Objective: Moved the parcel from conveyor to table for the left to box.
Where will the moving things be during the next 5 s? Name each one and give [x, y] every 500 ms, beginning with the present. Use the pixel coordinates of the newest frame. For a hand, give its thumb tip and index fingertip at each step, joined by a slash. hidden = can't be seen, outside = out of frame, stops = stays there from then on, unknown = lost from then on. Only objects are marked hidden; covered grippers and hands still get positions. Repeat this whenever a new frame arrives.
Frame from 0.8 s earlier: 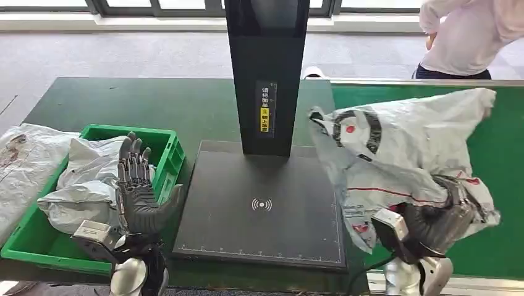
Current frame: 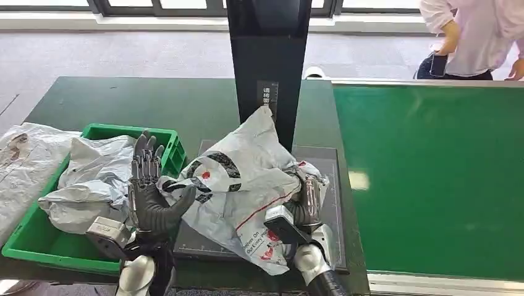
white plastic parcel with red and black print: [248, 191] [241, 188] [236, 187] [239, 191] [243, 195] [243, 197] [251, 199] [252, 201] [252, 203] [255, 202] [252, 199]
left robot hand: [193, 187]/[162, 146] [193, 187]/[161, 147] [191, 186]/[157, 147] [183, 182]/[142, 148] [174, 178]/[127, 149] [165, 174]/[107, 151] [201, 180]/[147, 138] [227, 192]/[191, 143] [250, 206]/[237, 154] [250, 208]/[237, 167] [238, 201]/[227, 186]
right robot hand: [283, 195]/[295, 168] [274, 191]/[285, 159] [268, 187]/[280, 150] [276, 185]/[298, 142] [284, 184]/[316, 134] [288, 183]/[324, 133] [292, 184]/[330, 135] [289, 185]/[329, 138] [286, 187]/[326, 141] [283, 188]/[327, 142] [269, 193]/[324, 141]

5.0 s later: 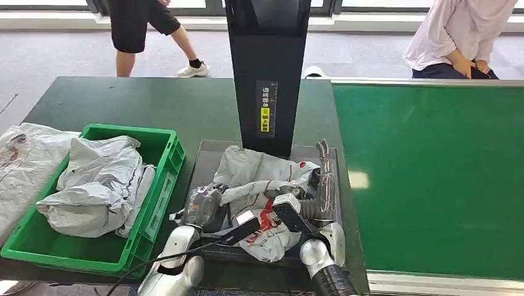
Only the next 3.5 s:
white plastic parcel with red and black print: [252, 199] [232, 174] [206, 149] [168, 110] [124, 106] [88, 135] [86, 144] [93, 153]
left robot hand: [238, 201]/[227, 186] [210, 185]/[197, 167] [172, 166]/[158, 146] [129, 143]/[116, 115] [87, 135]/[68, 107] [59, 159]/[35, 141] [62, 165]/[37, 150] [70, 179]/[16, 141]
right robot hand: [269, 193]/[324, 141] [278, 183]/[324, 141] [279, 183]/[324, 141] [279, 182]/[325, 139] [285, 179]/[332, 137] stops

